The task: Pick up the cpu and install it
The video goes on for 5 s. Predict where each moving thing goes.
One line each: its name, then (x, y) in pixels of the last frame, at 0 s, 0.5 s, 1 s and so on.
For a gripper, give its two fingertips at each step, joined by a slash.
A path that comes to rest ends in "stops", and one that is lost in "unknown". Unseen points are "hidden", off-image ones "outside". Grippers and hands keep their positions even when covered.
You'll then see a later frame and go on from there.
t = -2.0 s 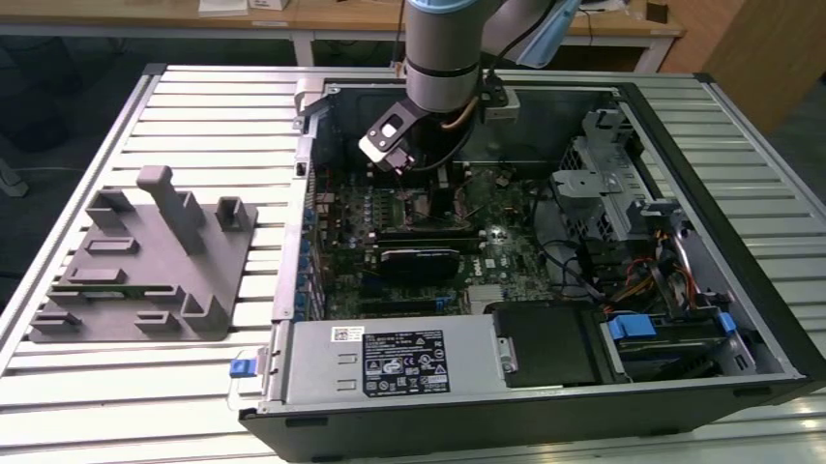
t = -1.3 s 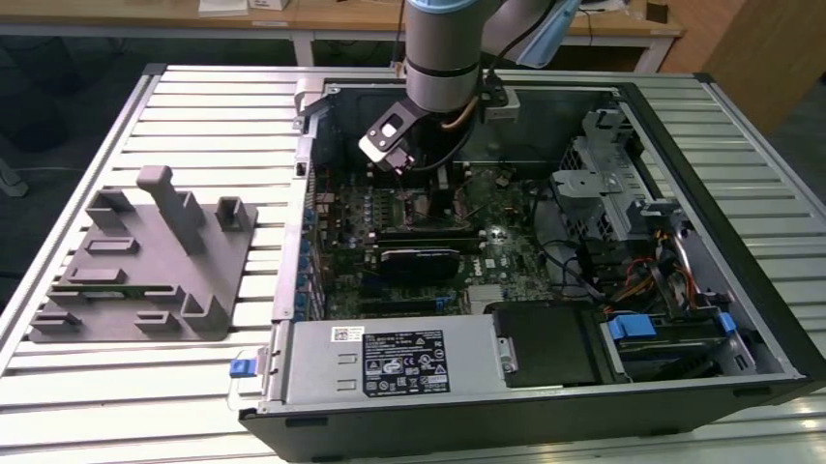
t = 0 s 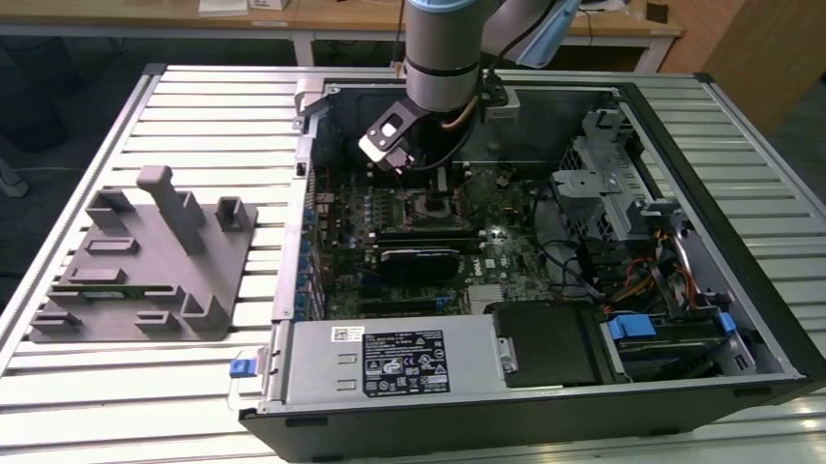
gripper: (433, 206)/(433, 205) (433, 206)/(433, 206) (433, 207)/(433, 206) (433, 207)/(433, 207) (433, 207)/(433, 207) (433, 206)/(433, 205) (434, 201)/(434, 200) (435, 193)/(435, 193) (436, 185)/(436, 185) (437, 180)/(437, 179) (437, 178)/(437, 178)

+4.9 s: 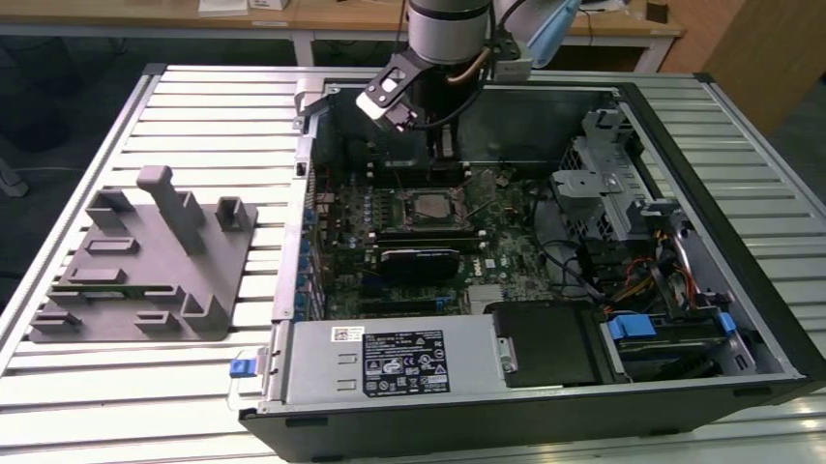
gripper: (437, 178)/(437, 178) (437, 177)/(437, 177) (437, 177)/(437, 177) (437, 175)/(437, 175) (438, 171)/(438, 171) (438, 170)/(438, 170) (441, 170)/(441, 170) (447, 170)/(447, 170) (453, 170)/(453, 170) (458, 170)/(458, 169) (462, 170)/(462, 169)

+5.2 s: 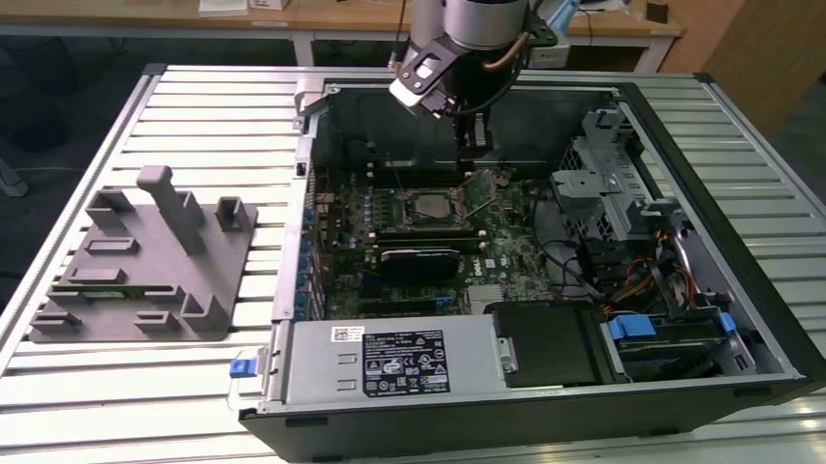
gripper: (464, 170)/(463, 169) (466, 170)/(466, 169) (469, 170)/(469, 169) (476, 170)/(476, 169) (485, 170)/(484, 169) (488, 170)/(488, 169) (489, 170)/(489, 169) (496, 170)/(496, 170) (501, 170)/(501, 170) stops

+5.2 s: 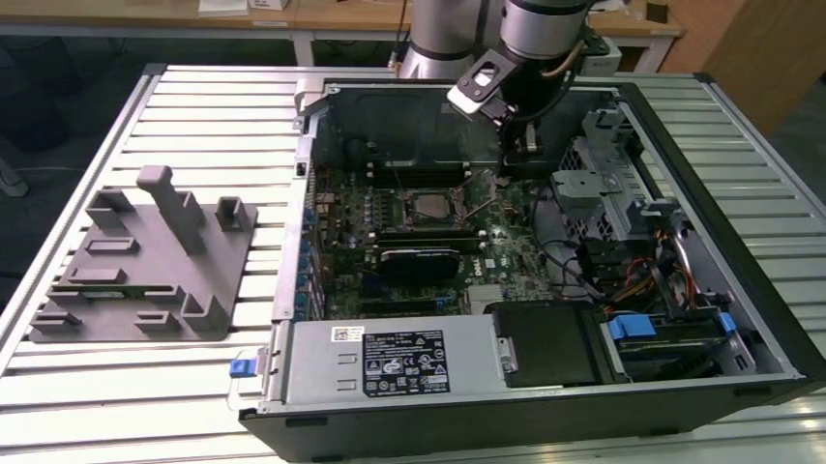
gripper: (504, 174)/(504, 174) (504, 174)/(504, 174) (504, 176)/(504, 176) (507, 178)/(506, 177) (507, 180)/(507, 179) (507, 182)/(507, 182) (506, 186)/(506, 186) (506, 187)/(505, 186) (505, 187)/(504, 187) (499, 187)/(499, 187) (492, 187)/(492, 187)

